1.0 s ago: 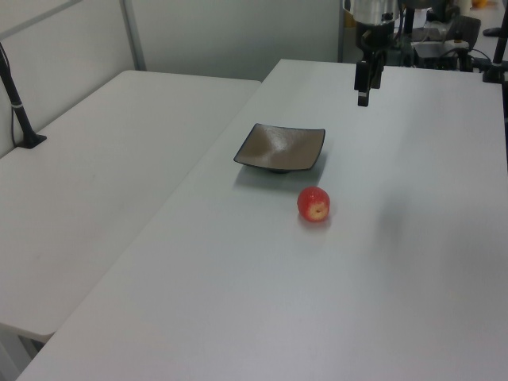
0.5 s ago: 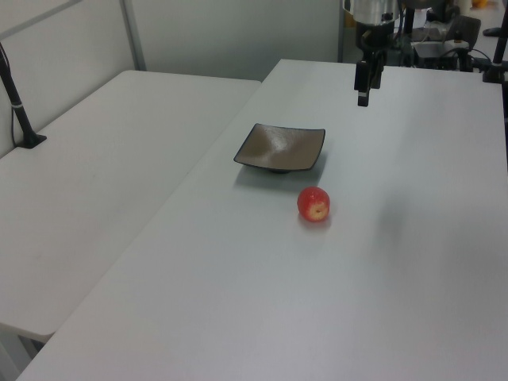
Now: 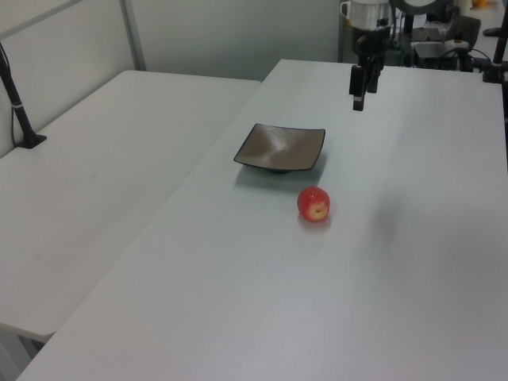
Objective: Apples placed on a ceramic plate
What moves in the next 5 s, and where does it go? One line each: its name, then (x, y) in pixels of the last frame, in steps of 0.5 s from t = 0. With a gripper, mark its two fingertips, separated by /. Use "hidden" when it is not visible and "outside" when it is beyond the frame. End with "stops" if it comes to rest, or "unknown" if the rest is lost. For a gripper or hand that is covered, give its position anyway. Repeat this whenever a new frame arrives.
red apple: (314, 204) (314, 204) (314, 204) (314, 204) (314, 204) (314, 204) (311, 203) (298, 184) (289, 149) (286, 129) (277, 131)
gripper: (370, 94)/(357, 110) (347, 123)/(319, 133) (342, 139)/(306, 143) (335, 180)/(299, 185) (329, 188)/(293, 192) (329, 197)/(295, 202) (323, 199)/(298, 204) (309, 182)/(283, 184) (302, 149)/(276, 148) (299, 128)/(274, 125) (305, 128)/(272, 124)

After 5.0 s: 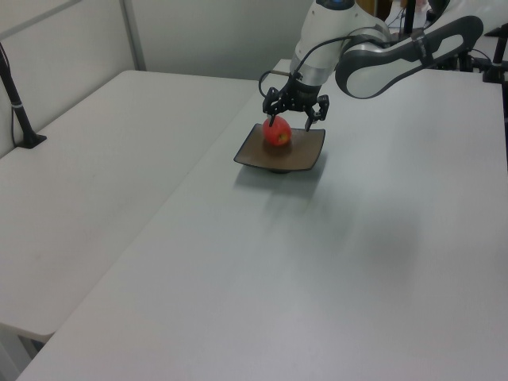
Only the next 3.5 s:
red apple: (277, 131) (285, 151) stops
gripper: (305, 128)/(272, 124) (305, 128)/(272, 124) (314, 125)/(281, 128) (330, 116)/(302, 129) (348, 107)/(333, 127) (363, 92)/(351, 108) (371, 87)/(360, 103) (372, 88)/(362, 103)

